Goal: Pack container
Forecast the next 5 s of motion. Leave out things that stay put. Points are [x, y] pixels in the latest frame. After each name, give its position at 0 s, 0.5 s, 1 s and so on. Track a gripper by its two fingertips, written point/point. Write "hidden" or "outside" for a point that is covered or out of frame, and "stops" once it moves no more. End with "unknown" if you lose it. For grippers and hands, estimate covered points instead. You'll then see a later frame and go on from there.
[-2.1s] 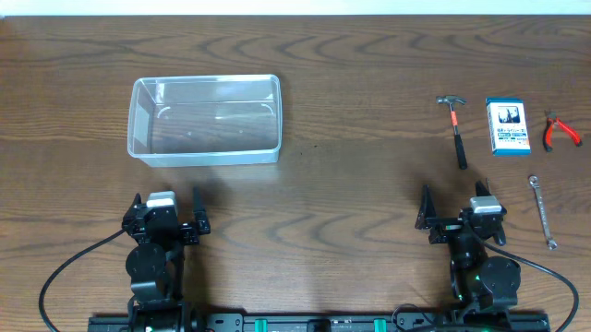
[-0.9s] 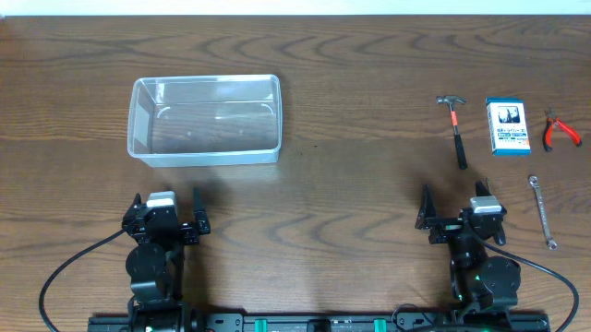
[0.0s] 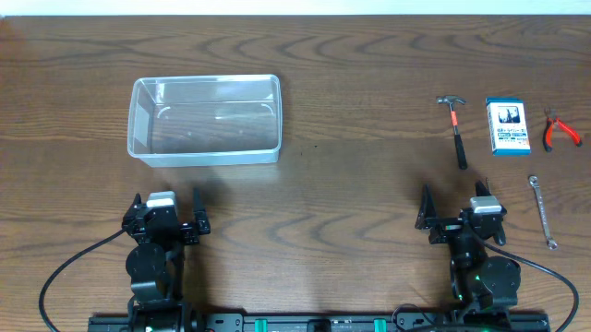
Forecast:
robot's left gripper: [143, 193]/[192, 189] [143, 193]/[192, 189] [144, 193]/[193, 188] [143, 179]/[196, 179] [131, 116]/[186, 116] [76, 104]/[141, 99] [69, 120]/[134, 115] [65, 123]/[131, 117] [68, 132]/[133, 127] [71, 144]/[136, 137] [72, 150]/[136, 139]
robot's right gripper: [425, 185]/[475, 182] [425, 185]/[475, 182] [425, 184]/[476, 181] [404, 194]/[449, 181] [400, 195]/[442, 181] [371, 161]/[416, 150] [305, 148]/[347, 127] [282, 95]/[327, 75] [255, 93]/[300, 83] [257, 97]/[300, 92] [271, 101]/[314, 97]

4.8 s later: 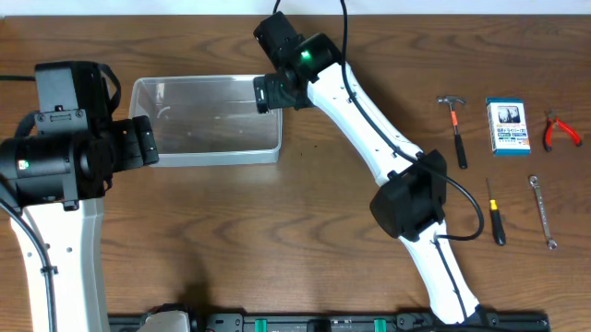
clear plastic container: [205, 120] [205, 120] [205, 120] [205, 120] [207, 120] [210, 120] [219, 123] [228, 125] [272, 138] [301, 148] [326, 142]
robot's left gripper: [72, 147]/[136, 139] [73, 153]/[137, 141] [73, 153]/[136, 141] [73, 153]/[137, 142] [73, 153]/[137, 142] [73, 154]/[137, 143] [74, 155]/[137, 144] stops
robot's right gripper: [266, 102]/[309, 97] [270, 101]/[313, 97] [257, 114]/[300, 107] [265, 119]/[307, 116] [271, 116]/[306, 115] [283, 113]/[300, 113] [292, 114]/[292, 114] [306, 122]/[306, 122] [347, 120]/[347, 120] [373, 124]/[373, 124] [408, 125]/[408, 125]

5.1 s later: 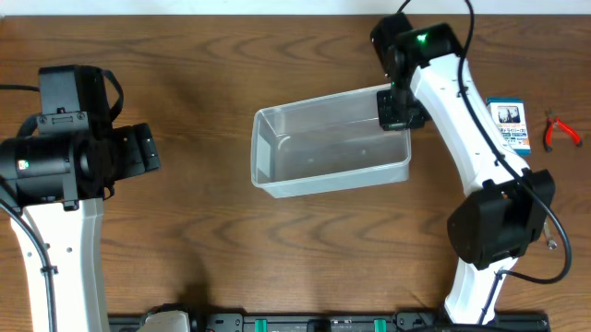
clear plastic container: [331, 141] [331, 157] [347, 150] [336, 147] [333, 143] [334, 145] [337, 148] [336, 146] [334, 139] stops
robot's right gripper: [405, 127]/[406, 127] [407, 143]/[407, 143] [417, 138]/[418, 138] [408, 141]/[408, 141] [406, 145]/[407, 145] [405, 143]/[407, 143] [407, 143]/[409, 143] [406, 142]/[407, 142] stops

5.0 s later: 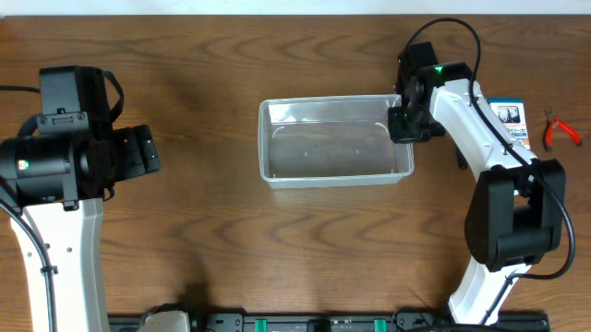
robot's right gripper: [405, 138]/[407, 138] [406, 139]/[408, 139] [407, 138]/[409, 138] [407, 137]/[409, 136] [407, 136]/[410, 136] [407, 137]/[409, 137] [407, 137]/[409, 137] [407, 137]/[410, 137] [407, 139]/[421, 138] [407, 130]/[426, 129] [423, 94]/[475, 84]

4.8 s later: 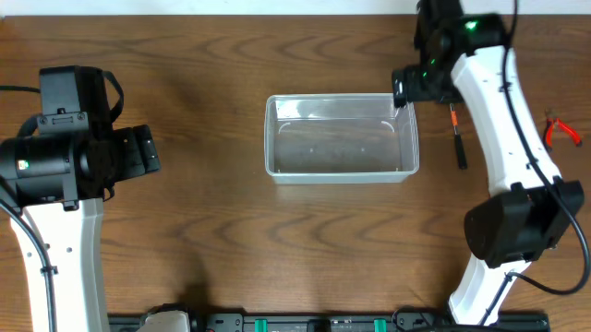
robot's right gripper: [404, 97]/[453, 92] [443, 99]/[494, 82] [461, 95]/[507, 82] [445, 114]/[488, 110] [439, 118]/[480, 114] [436, 117]/[476, 114] [435, 117]/[475, 114] stops

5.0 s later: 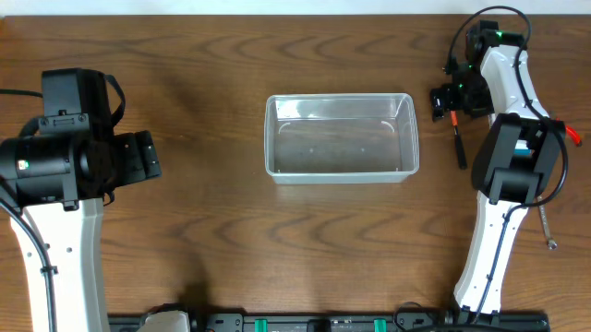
small hammer with orange and black handle: [456, 131] [456, 131] [459, 132] [463, 129] [463, 103] [421, 81] [356, 87] [338, 107] [341, 129] [342, 145] [339, 154]
robot's right gripper: [435, 119]/[471, 116] [443, 118]/[464, 116] [452, 119]/[459, 118] [457, 120]/[459, 120] [466, 81]/[468, 80] [405, 59]/[407, 58] [337, 74]/[339, 72] [322, 100]/[323, 99] [326, 128]/[326, 126] [326, 145]/[327, 143] [324, 148]/[325, 145]

